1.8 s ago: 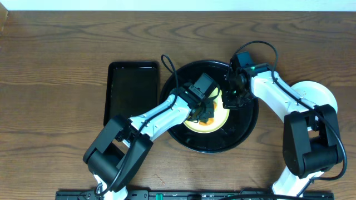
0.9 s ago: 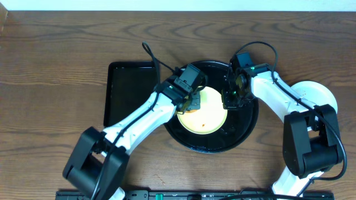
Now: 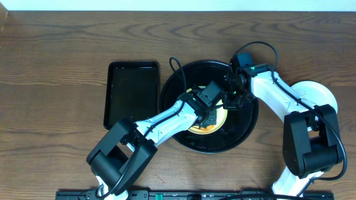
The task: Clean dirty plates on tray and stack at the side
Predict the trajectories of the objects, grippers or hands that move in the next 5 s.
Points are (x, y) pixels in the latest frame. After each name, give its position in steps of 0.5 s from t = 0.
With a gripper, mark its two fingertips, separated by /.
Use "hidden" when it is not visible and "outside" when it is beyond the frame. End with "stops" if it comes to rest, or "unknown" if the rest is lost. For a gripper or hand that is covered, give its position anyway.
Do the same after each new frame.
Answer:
yellow plate: (204, 111) (202, 110) (200, 112) (198, 114) (198, 113) (202, 108) (220, 95) (253, 90) (262, 89) stops
green and orange sponge: (208, 119) (188, 104) (165, 100) (142, 96) (134, 97) (136, 100) stops
robot's left gripper: (204, 118)/(205, 118) (181, 103)/(182, 103) (162, 94)/(163, 94) (130, 90)/(131, 90) (126, 99)/(127, 98) (134, 98)/(136, 98) (132, 98)/(143, 97) (127, 92)/(139, 91) stops
robot's right gripper: (228, 107)/(228, 107) (228, 107)/(228, 107) (225, 107)/(230, 107) (222, 104)/(225, 104) (218, 110)/(218, 110) (226, 104)/(226, 104) (244, 93)/(244, 93) (278, 72)/(278, 72) (268, 73)/(269, 73) (276, 87)/(287, 89) (271, 95)/(288, 110)

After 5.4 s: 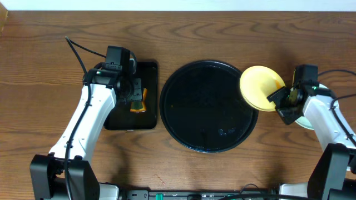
yellow plate: (263, 88) (264, 88) (259, 86) (252, 82) (239, 85) (227, 84) (230, 81) (241, 83) (272, 84) (306, 96) (314, 105)
robot's right gripper: (271, 100)/(282, 115) (269, 107)/(273, 114) (272, 107)/(272, 107) (276, 92)/(276, 92) (262, 88)/(262, 88) (249, 74)/(249, 74) (247, 69)/(247, 69) (257, 75)/(257, 75) (303, 85)/(303, 85) (341, 111)/(341, 111) (327, 105)/(333, 112)

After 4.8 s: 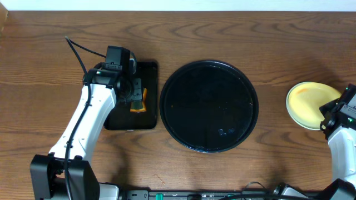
robot's left gripper: (127, 95)/(139, 94) (127, 95)/(139, 94) (121, 109)/(141, 107) (111, 113)/(134, 109) (103, 130)/(127, 128) (101, 133)/(125, 130) stops
robot's right gripper: (339, 112)/(343, 117) (290, 97)/(303, 105) (259, 99)/(287, 103) (258, 106)/(285, 109) (264, 116)/(295, 117) (265, 118)/(296, 118) (266, 118)/(298, 118) (266, 110)/(299, 107) (259, 112)/(290, 109) (258, 115)/(289, 112) (258, 115)/(289, 112)

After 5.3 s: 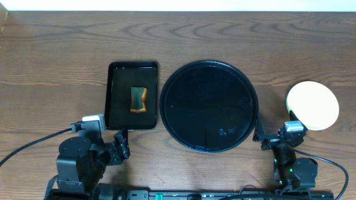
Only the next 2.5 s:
robot's left gripper: (101, 133)/(125, 130) (95, 133)/(119, 129) (98, 122)/(120, 119) (100, 113)/(122, 112) stops

